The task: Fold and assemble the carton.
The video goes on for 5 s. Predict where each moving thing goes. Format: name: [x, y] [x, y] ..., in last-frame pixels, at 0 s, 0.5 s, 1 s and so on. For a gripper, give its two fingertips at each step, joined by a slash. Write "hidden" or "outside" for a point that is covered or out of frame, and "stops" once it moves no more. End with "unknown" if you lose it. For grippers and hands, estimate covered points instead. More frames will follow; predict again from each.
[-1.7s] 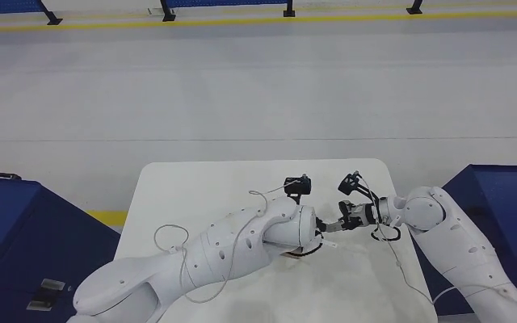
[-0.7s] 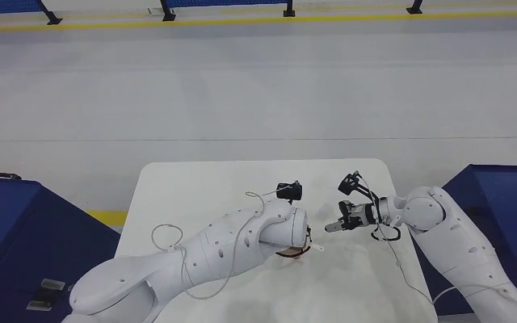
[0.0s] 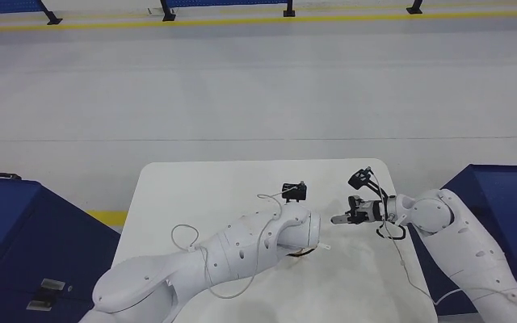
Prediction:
robot's left gripper: [287, 227]/[311, 230] [288, 226]/[310, 229] [289, 221]/[310, 223] [288, 220]/[306, 222] [289, 216]/[309, 218] [289, 200]/[336, 208] [288, 202]/[334, 219] [262, 191]/[299, 226] [258, 196]/[282, 243] [265, 214]/[268, 261] [269, 215]/[273, 256]
robot's right gripper: [331, 222]/[350, 204] [330, 223]/[348, 206] [328, 224]/[345, 206] [325, 224]/[343, 206] [325, 224]/[343, 206] [325, 212]/[340, 200] [328, 198]/[346, 189] [322, 200]/[345, 190] [315, 202]/[338, 189] [313, 206]/[338, 193] [310, 205]/[336, 191]

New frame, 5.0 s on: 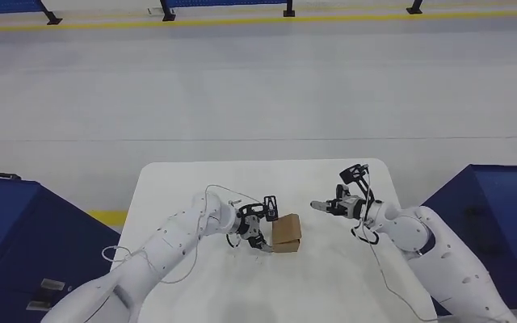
robot's right gripper: [310, 205]/[336, 191] [311, 218]/[316, 217] [309, 202]/[314, 201] [298, 214]/[298, 214] [296, 217]/[296, 217] [296, 218]/[296, 218] [293, 224]/[293, 224] [292, 224]/[293, 224] [292, 224]/[292, 224] [293, 222]/[293, 222] [298, 210]/[298, 210]

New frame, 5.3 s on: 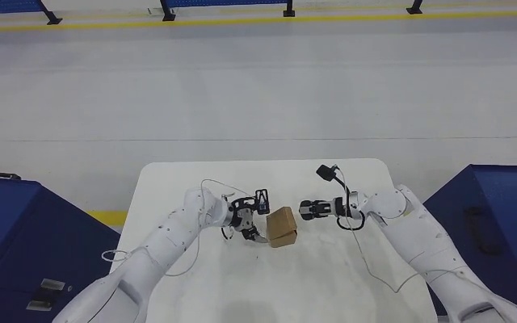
robot's left gripper: [263, 207]/[267, 247] [279, 221]/[284, 247] [280, 214]/[286, 237] [284, 216]/[290, 237] [288, 215]/[293, 233] [276, 211]/[280, 232] [257, 231]/[261, 248] [265, 230]/[268, 245] [262, 224]/[266, 239] [262, 224]/[267, 242] [260, 204]/[268, 224]
robot's right gripper: [297, 211]/[298, 211] [290, 214]/[290, 214] [289, 215]/[289, 215] [289, 216]/[289, 216] [288, 219]/[288, 219] [287, 219]/[288, 219] [286, 218]/[286, 218] [287, 220]/[287, 220] [291, 212]/[292, 212] [296, 207]/[296, 207] [300, 189]/[301, 189]

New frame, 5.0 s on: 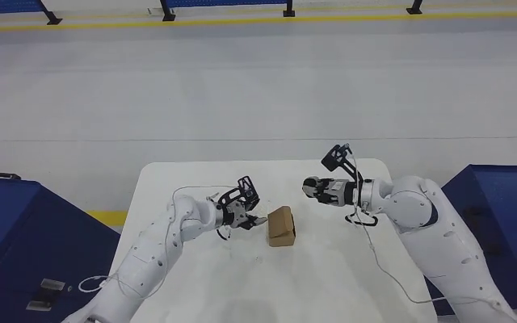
robot's left gripper: [260, 204]/[268, 224] [258, 211]/[265, 229] [260, 218]/[267, 236] [262, 219]/[269, 237] [262, 220]/[270, 239] [264, 221]/[271, 239] [265, 222]/[272, 241] [265, 223]/[272, 242] [265, 224]/[272, 243] stops
robot's right gripper: [300, 189]/[301, 189] [292, 202]/[292, 201] [289, 215]/[289, 215] [283, 218]/[283, 216] [285, 220]/[285, 217] [290, 219]/[289, 215] [289, 224]/[288, 217] [289, 224]/[289, 221] stops

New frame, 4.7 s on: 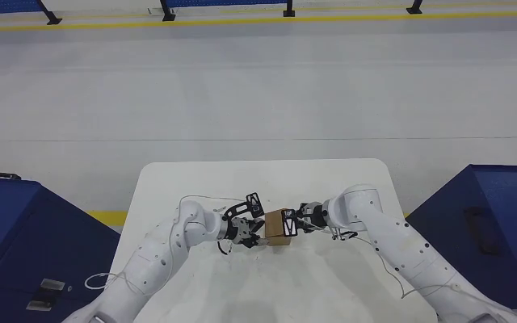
robot's left gripper: [264, 227]/[270, 246] [264, 227]/[271, 246] [264, 226]/[271, 245] [266, 227]/[272, 247] [267, 228]/[273, 247] [267, 227]/[273, 247] [267, 225]/[274, 246] [268, 226]/[275, 247] [262, 217]/[275, 253] [261, 216]/[274, 253] [260, 211]/[274, 248]
robot's right gripper: [290, 222]/[290, 222] [291, 223]/[291, 222] [292, 223]/[291, 222] [290, 224]/[290, 223] [290, 224]/[290, 223] [291, 224]/[291, 224] [296, 217]/[296, 217] [292, 217]/[292, 217] [289, 220]/[289, 220] [290, 220]/[290, 220] [291, 215]/[293, 198]

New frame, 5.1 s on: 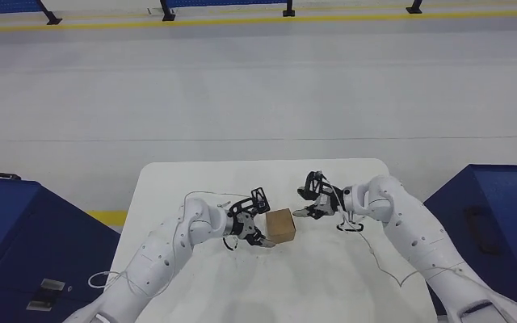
brown cardboard carton: [280, 226] [280, 226] [281, 226] [282, 227] [283, 227] [285, 228] [293, 217] [292, 224] [290, 235] [288, 246] [288, 248]
robot's left gripper: [262, 211]/[275, 249] [272, 209]/[282, 250] [274, 208]/[285, 247] [275, 208]/[286, 246] [276, 209]/[286, 246] [278, 212]/[287, 244] [284, 201]/[297, 229] [300, 211]/[309, 228] [283, 238]/[296, 230] [268, 240]/[291, 230] [282, 203]/[297, 222]
robot's right gripper: [293, 218]/[298, 194] [305, 216]/[316, 189] [312, 212]/[323, 189] [312, 212]/[321, 190] [311, 212]/[320, 189] [310, 211]/[320, 188] [318, 199]/[327, 183] [319, 191]/[322, 188] [318, 193]/[320, 192] stops

